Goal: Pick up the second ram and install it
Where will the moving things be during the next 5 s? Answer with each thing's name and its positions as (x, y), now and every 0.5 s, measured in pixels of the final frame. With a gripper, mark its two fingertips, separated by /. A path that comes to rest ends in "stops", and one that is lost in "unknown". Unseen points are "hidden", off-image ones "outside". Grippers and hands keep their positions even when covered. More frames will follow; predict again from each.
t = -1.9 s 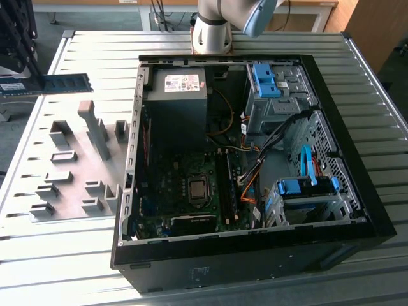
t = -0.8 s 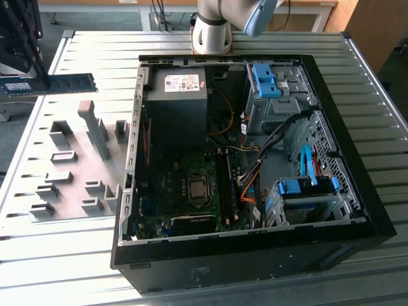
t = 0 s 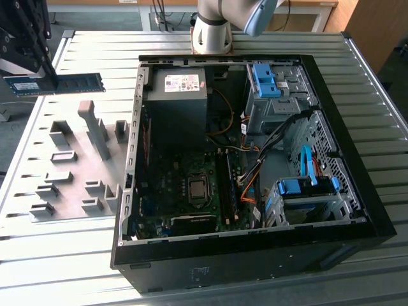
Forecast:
blue RAM stick: (55, 84) (59, 84) (64, 84) (69, 84) (73, 84) (77, 84) (81, 84) (84, 84) (86, 84) stops
black robot gripper: (48, 89)/(50, 85) (52, 88)/(54, 85) (57, 88)/(59, 85) (62, 88)/(63, 85) (66, 88)/(68, 85) (70, 88)/(72, 85) (74, 88)/(75, 85) (77, 88)/(78, 85) (79, 88)/(81, 85) stops

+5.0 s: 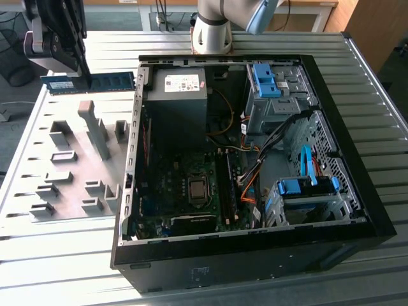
blue RAM stick: (89, 84) (90, 84) (91, 84) (93, 83) (96, 83) (100, 83) (105, 83) (109, 82) (113, 82) (117, 82) (121, 82)
black robot gripper: (82, 88)/(84, 85) (84, 88)/(85, 85) (85, 88)/(87, 85) (87, 88)/(89, 85) (90, 87)/(91, 84) (94, 87)/(95, 84) (98, 87)/(100, 84) (103, 87)/(104, 84) (107, 87)/(108, 84) (111, 87)/(113, 84) (115, 87)/(117, 84)

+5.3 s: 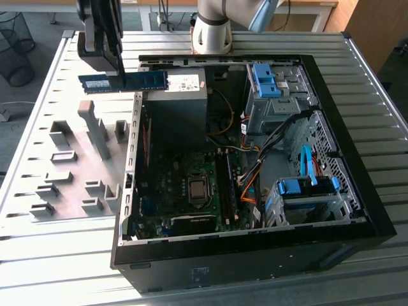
blue RAM stick: (124, 82) (129, 82) (135, 82) (141, 82) (148, 82) (154, 82) (161, 82) (168, 82) (180, 82) (195, 82) (208, 82)
black robot gripper: (118, 87)/(119, 84) (123, 87)/(124, 84) (129, 87)/(130, 84) (135, 87)/(135, 84) (141, 87)/(142, 83) (148, 86)/(149, 83) (155, 86)/(156, 83) (162, 86)/(162, 83) (174, 86)/(175, 83) (191, 86)/(191, 83) (204, 86)/(204, 83)

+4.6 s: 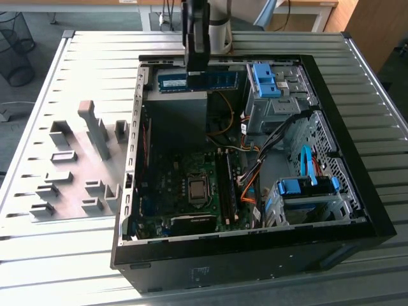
blue RAM stick: (198, 82) (210, 82) (219, 82) (227, 83) stops
black robot gripper: (194, 86)/(194, 83) (206, 86)/(206, 83) (216, 86)/(216, 83) (223, 87)/(223, 84) stops

